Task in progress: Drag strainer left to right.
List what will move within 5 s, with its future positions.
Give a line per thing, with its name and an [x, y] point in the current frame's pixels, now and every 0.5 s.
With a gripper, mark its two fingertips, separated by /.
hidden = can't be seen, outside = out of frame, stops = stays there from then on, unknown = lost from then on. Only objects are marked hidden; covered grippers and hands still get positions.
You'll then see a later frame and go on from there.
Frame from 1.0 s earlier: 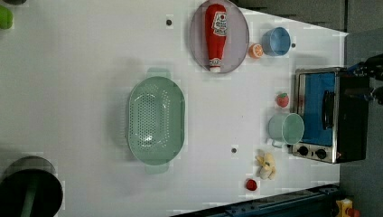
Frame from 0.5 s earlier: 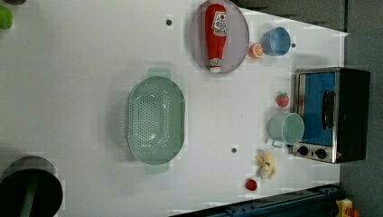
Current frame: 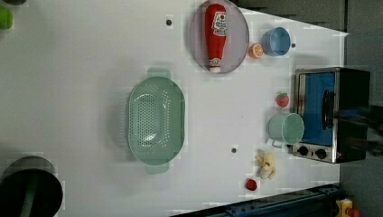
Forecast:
green strainer: [156, 120] [156, 120] [156, 120] [156, 120] [159, 121] [165, 122] [178, 119] [192, 119] [207, 118] [221, 118] [236, 118]
black robot gripper: [333, 114]/[342, 143] [200, 125]/[222, 150] [172, 125]/[188, 153] [161, 122]/[170, 150] [162, 114]/[168, 142] [170, 106]/[175, 133] [182, 106]/[187, 134] [197, 105]/[199, 131] [210, 104]/[213, 130] [225, 104]/[228, 129] [241, 104]/[244, 128]

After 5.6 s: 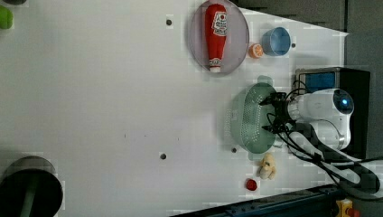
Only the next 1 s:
black robot gripper: [260, 104]/[262, 127] [273, 107]/[281, 132] [286, 110]/[297, 137]

